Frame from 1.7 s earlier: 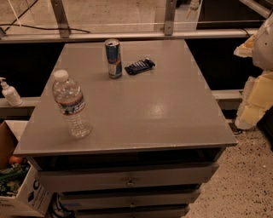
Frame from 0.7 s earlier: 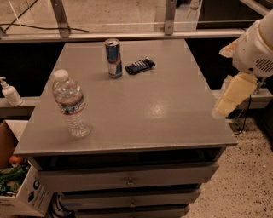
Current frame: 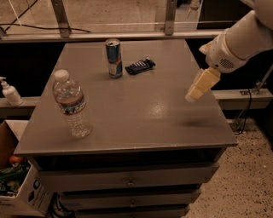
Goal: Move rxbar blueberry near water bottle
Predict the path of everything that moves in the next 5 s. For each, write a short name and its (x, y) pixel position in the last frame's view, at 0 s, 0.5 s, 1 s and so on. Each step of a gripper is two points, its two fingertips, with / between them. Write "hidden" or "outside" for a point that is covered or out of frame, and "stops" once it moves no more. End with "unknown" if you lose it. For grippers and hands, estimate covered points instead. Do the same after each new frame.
robot gripper: (189, 99)/(200, 49) (173, 95)/(188, 55) (168, 94)/(184, 56) (166, 91)/(183, 54) (161, 82)/(181, 50) (157, 76)/(179, 49) (153, 73)/(176, 49) (149, 71)/(172, 50) (144, 71)/(166, 51) (140, 74)/(160, 54) (142, 72)/(157, 56)

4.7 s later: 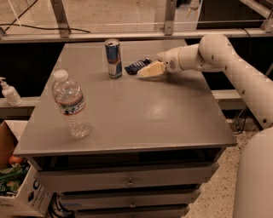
dark blue rxbar: (140, 66) (140, 65) (140, 63) (142, 62) (148, 63) (155, 70) (160, 77) (154, 84) (143, 92) (129, 101) (116, 110)
robot gripper: (139, 75)/(157, 55) (144, 70)/(156, 57) (149, 66)/(155, 59) (154, 62)/(156, 59) (160, 61)/(162, 57) (168, 68)/(170, 63) (174, 75)/(176, 70) (170, 82)/(172, 77) (160, 89)/(163, 83) (145, 97)/(148, 91) (133, 105)/(135, 99)

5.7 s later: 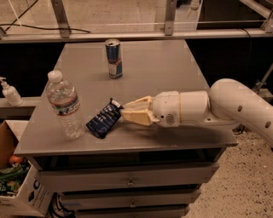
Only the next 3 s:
robot gripper: (121, 112)/(123, 106) (119, 114)/(122, 109) (119, 115)/(121, 109) (118, 120)/(124, 107) (116, 134)/(131, 99) (128, 132)/(148, 89) (148, 120)/(170, 75)

